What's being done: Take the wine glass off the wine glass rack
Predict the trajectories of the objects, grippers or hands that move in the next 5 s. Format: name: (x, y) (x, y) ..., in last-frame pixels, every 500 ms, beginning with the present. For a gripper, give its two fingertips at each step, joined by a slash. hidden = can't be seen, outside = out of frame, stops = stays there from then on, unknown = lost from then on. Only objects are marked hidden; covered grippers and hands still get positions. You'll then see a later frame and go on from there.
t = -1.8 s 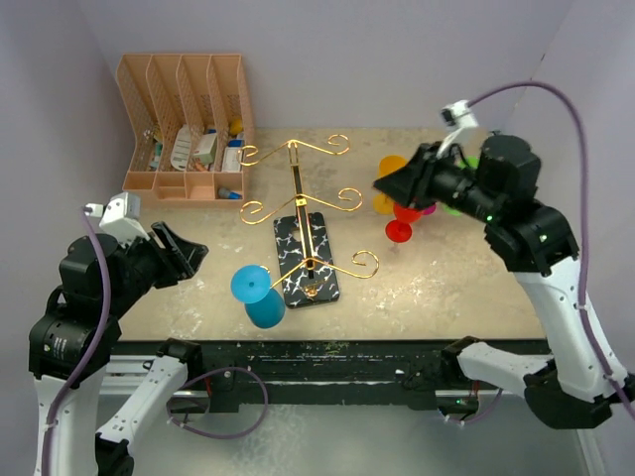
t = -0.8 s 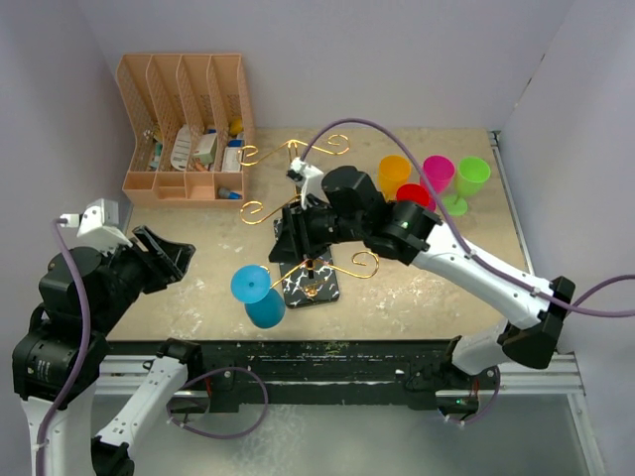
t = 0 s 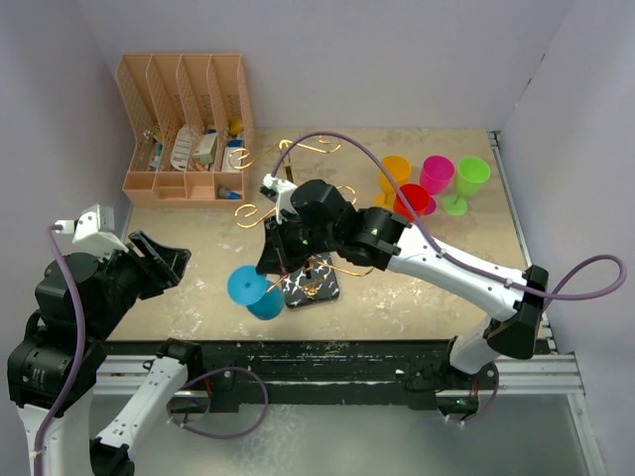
blue wine glass: (259, 296) (255, 309) (255, 296) (257, 298) (255, 298) (256, 298) (255, 299) (252, 301) (254, 301) (258, 298) (258, 293)
robot's left gripper: (170, 257)/(188, 250) (170, 257)/(189, 251) (173, 259)/(191, 253) (177, 260)/(195, 255) (180, 260)/(198, 255) (188, 262)/(205, 256) (201, 260)/(216, 255) (204, 260)/(220, 255) (207, 259)/(222, 254) stops
robot's right gripper: (258, 269)/(258, 269) (259, 270)/(264, 267) (256, 273)/(268, 266) (254, 275)/(266, 269) (257, 273)/(264, 269) (257, 270)/(266, 266) (256, 272)/(264, 268) (254, 275)/(262, 271) (256, 273)/(263, 270) (255, 279)/(262, 275) (247, 281)/(254, 277)

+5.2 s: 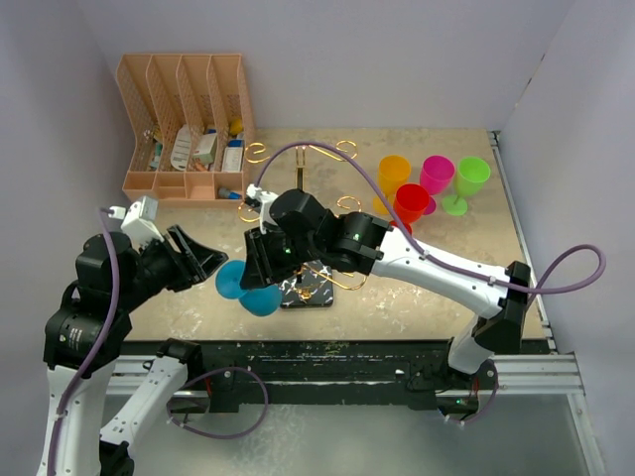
blue wine glass: (252, 292) (264, 270) (288, 266) (281, 262) (269, 266) (283, 266) (290, 242) (301, 191) (386, 128) (397, 108) (342, 117)
gold wine glass rack with black marble base: (303, 227) (303, 227) (312, 222) stops
robot's left gripper: (213, 259)/(226, 254) (212, 260)/(225, 255) (206, 256)/(220, 251) (204, 257)/(218, 252) (204, 257)/(218, 252) (204, 257)/(219, 252) (205, 255)/(219, 250) (203, 249)/(217, 244) (247, 198)/(252, 189) (271, 165)/(268, 150) (270, 169)/(263, 152)
robot's right gripper: (243, 282)/(251, 279) (251, 275)/(251, 275) (278, 262)/(278, 262) (271, 259)/(271, 259) (260, 262)/(260, 262) (271, 271)/(271, 271) (292, 242)/(292, 242) (295, 193)/(295, 193) (360, 158)/(360, 158) (362, 165)/(362, 165) (319, 178)/(319, 178)

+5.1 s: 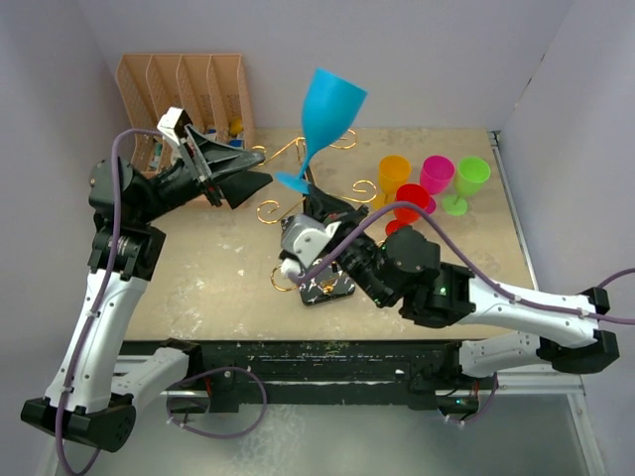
blue wine glass: (326, 120) (303, 124) (292, 136) (293, 149) (297, 174) (293, 185) (295, 179) (305, 169) (379, 123) (485, 178) (460, 212)
robot's left gripper: (269, 174)/(262, 157) (266, 180)/(264, 177) (265, 180)/(265, 180) (263, 179)/(263, 179) (239, 179)/(239, 179) (240, 184)/(240, 184) (238, 184)/(238, 184) (237, 183)/(237, 183) (226, 183)/(236, 181) (194, 192)/(209, 188) (190, 218)/(207, 214)
robot's right gripper: (307, 185)/(307, 185) (287, 190)/(287, 190) (300, 204)/(319, 181) (439, 126)/(439, 126) (343, 149)/(364, 133) (338, 167)/(353, 152) (353, 165)/(367, 151) (323, 166)/(333, 157) (425, 97)/(425, 97) (506, 188)/(506, 188) (476, 225)/(476, 225)

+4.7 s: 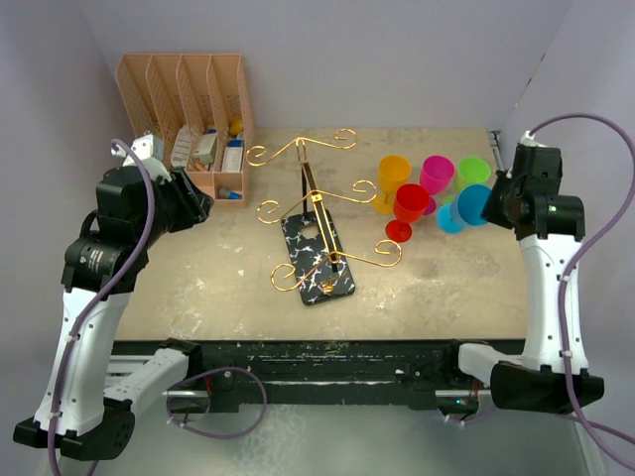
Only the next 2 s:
blue wine glass: (467, 208) (453, 216) (449, 223) stops
robot's left gripper: (194, 204)/(210, 199) (185, 224)/(204, 220) (181, 232)/(202, 227) (151, 246)/(189, 235) (123, 262)/(161, 246)
robot's right gripper: (490, 214)/(490, 214) (472, 222)/(473, 223) (465, 217)/(473, 220) (466, 193)/(501, 204) (464, 199)/(506, 206)

